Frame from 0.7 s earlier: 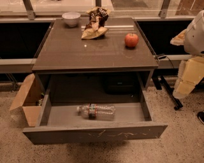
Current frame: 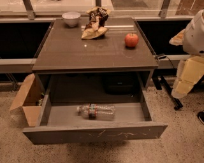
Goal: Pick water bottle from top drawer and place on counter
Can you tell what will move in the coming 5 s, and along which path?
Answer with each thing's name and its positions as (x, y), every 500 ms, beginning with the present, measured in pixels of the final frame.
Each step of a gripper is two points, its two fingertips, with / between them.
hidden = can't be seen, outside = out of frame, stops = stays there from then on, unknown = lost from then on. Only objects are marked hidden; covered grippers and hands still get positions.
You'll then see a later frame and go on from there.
gray drawer: (95, 114) (95, 114) (95, 114) (95, 114) (95, 114) (95, 114) (95, 112) (95, 109) (95, 110) (95, 112) (95, 112)
robot gripper with yellow fingers: (176, 96)/(170, 42) (146, 101)/(144, 57) (128, 104)/(130, 64) (118, 105)/(122, 67) (111, 111)/(113, 73) (103, 116)/(106, 82) (99, 114)/(105, 83) (98, 113)/(104, 83) (97, 117)/(100, 88) (93, 118)/(95, 96) (92, 114)/(91, 105)

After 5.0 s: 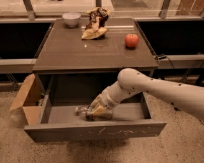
clear plastic water bottle: (95, 113) (95, 112) (97, 113) (98, 114) (99, 111) (106, 100) (113, 88) (111, 87) (110, 77) (103, 56) (96, 48)
robot gripper with yellow fingers: (92, 114)/(91, 105) (91, 116)/(91, 105) (93, 120)/(94, 101) (95, 123)/(97, 98) (93, 122)/(95, 103) (101, 109)/(102, 91) (108, 95)/(110, 79) (106, 94)/(107, 77) (105, 84)/(107, 67) (99, 63)/(100, 47) (93, 55)/(94, 39)

